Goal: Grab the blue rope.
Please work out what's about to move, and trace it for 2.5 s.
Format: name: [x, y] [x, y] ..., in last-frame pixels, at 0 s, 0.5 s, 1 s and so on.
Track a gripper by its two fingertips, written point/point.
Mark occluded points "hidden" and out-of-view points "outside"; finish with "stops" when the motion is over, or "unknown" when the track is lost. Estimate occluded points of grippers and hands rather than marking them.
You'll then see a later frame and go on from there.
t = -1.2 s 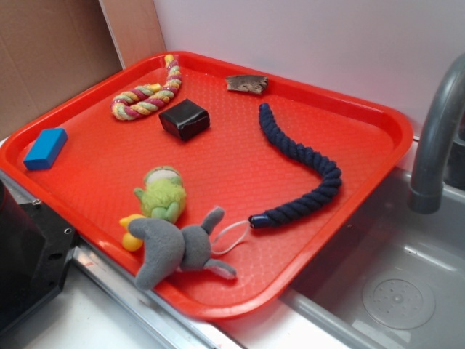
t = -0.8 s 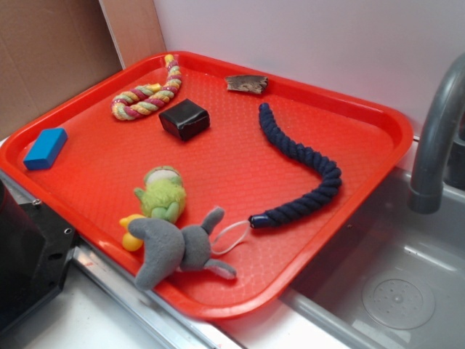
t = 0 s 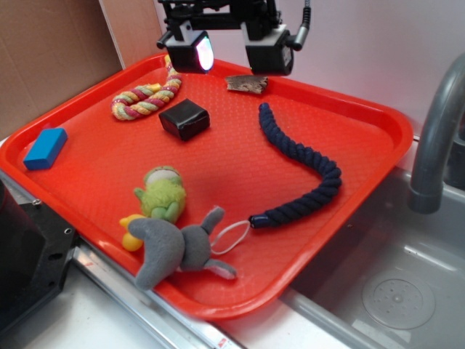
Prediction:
dark blue rope: [314, 167] [314, 167] [314, 167] [310, 169] [274, 164] [201, 77]
green plush toy: [162, 195] [162, 195] [162, 195] [162, 195] [162, 195] [146, 194]
robot's right gripper: [208, 74]/[270, 73] [209, 75]/[271, 73] [278, 140]/[342, 133] [278, 164]/[339, 157] [280, 173]/[311, 171] [200, 71]/[221, 77]

